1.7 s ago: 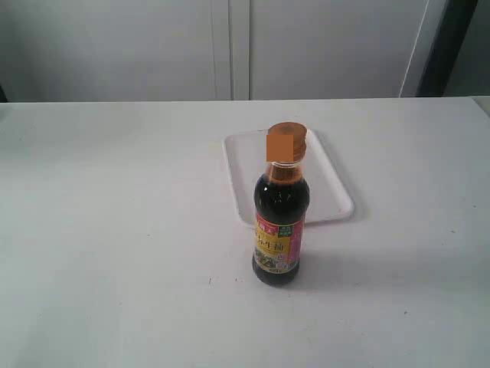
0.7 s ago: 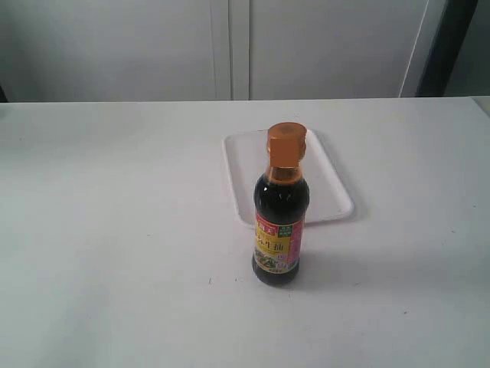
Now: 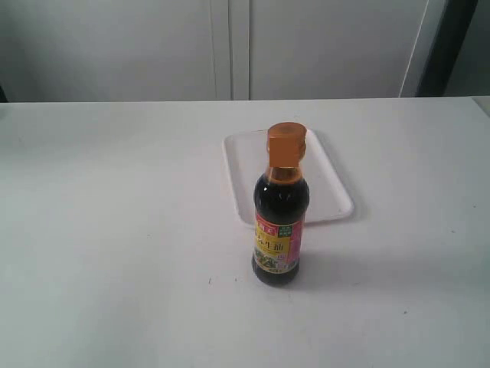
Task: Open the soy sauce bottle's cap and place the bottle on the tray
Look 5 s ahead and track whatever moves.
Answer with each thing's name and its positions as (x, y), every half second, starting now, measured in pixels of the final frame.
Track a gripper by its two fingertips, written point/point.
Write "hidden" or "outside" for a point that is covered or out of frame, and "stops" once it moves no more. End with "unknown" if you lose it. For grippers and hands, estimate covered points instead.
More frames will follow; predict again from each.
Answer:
robot's left gripper: outside (27, 60)/(30, 60) (93, 93)/(95, 95) (159, 103)/(172, 119) (244, 81)/(285, 127) (269, 99)/(308, 135) (290, 125)/(331, 167) (294, 143)/(332, 181) (293, 165)/(330, 204) (306, 179)/(342, 227) (301, 188)/(337, 235)

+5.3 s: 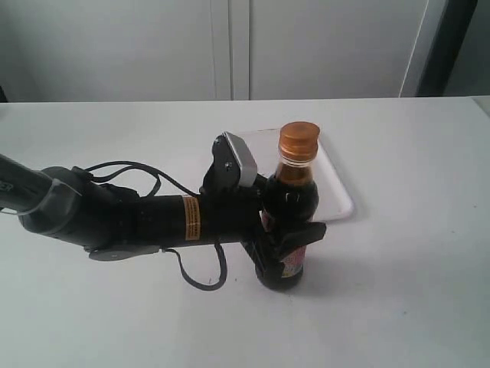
robot's left gripper: (304, 196)/(329, 230) (307, 197)/(330, 234) (310, 202)/(332, 241) (311, 202)/(332, 241) (311, 202)/(332, 241) (311, 202)/(332, 241) (311, 202)/(332, 241) (311, 202)/(332, 241) (311, 202)/(332, 241) (310, 202)/(332, 240) (309, 200)/(331, 237)
robot's right gripper: outside outside outside outside outside outside outside (418, 176)/(418, 176) (330, 178)/(330, 178) (307, 175)/(307, 175) (306, 158)/(306, 158)

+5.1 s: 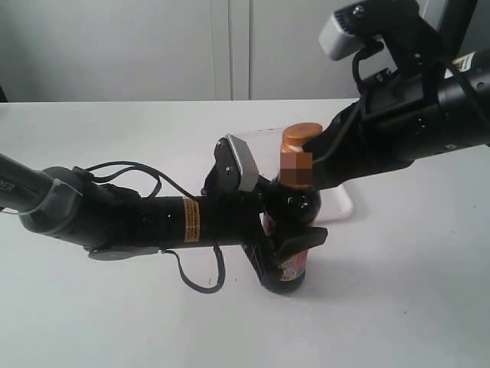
soy sauce bottle with orange flip cap: (291, 213) (290, 212) (292, 214) (292, 214) (292, 214) (292, 214) (293, 212) (279, 170) (261, 122) (250, 95) (258, 95)
robot's left gripper: (309, 200)/(331, 237) (307, 199)/(331, 234) (310, 203)/(331, 242) (310, 203)/(332, 242) (310, 203)/(332, 242) (310, 203)/(332, 242) (310, 201)/(332, 240) (303, 149)/(331, 183) (272, 105)/(300, 133) (262, 77)/(293, 102) (268, 78)/(298, 99)
robot's right gripper: (307, 154)/(307, 154) (308, 126)/(308, 126) (290, 101)/(290, 101) (298, 92)/(298, 92) (368, 119)/(368, 119) (441, 104)/(441, 104) (467, 101)/(467, 101) stops

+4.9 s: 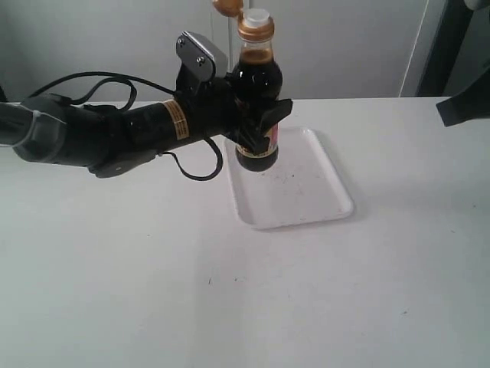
soy sauce bottle with orange flip cap: (256, 94) (266, 99) (269, 110) (272, 116) (271, 122) (270, 121) (274, 123) stops
robot's left gripper: (267, 79)/(297, 101) (274, 84)/(303, 103) (276, 95)/(304, 112) (279, 100)/(306, 116) (276, 108)/(304, 121) (274, 105)/(304, 117) (273, 84)/(315, 98) (275, 58)/(318, 74) (270, 21)/(319, 37) outside/(329, 3) outside

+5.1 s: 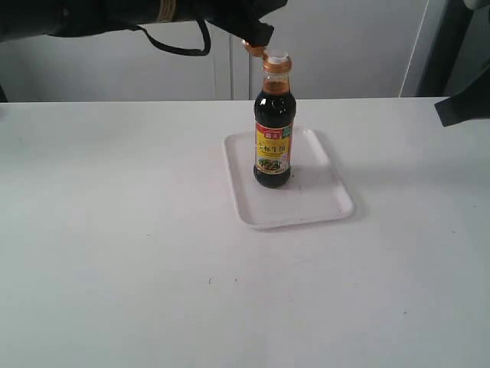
robot's left gripper: outside outside outside outside outside (6, 8)/(9, 9) outside outside outside outside outside
robot's right gripper: (464, 103)/(464, 102) (464, 103)/(464, 103) (464, 103)/(464, 103) (463, 104)/(463, 103) (463, 102)/(463, 102) (462, 94)/(462, 94) outside outside outside outside outside

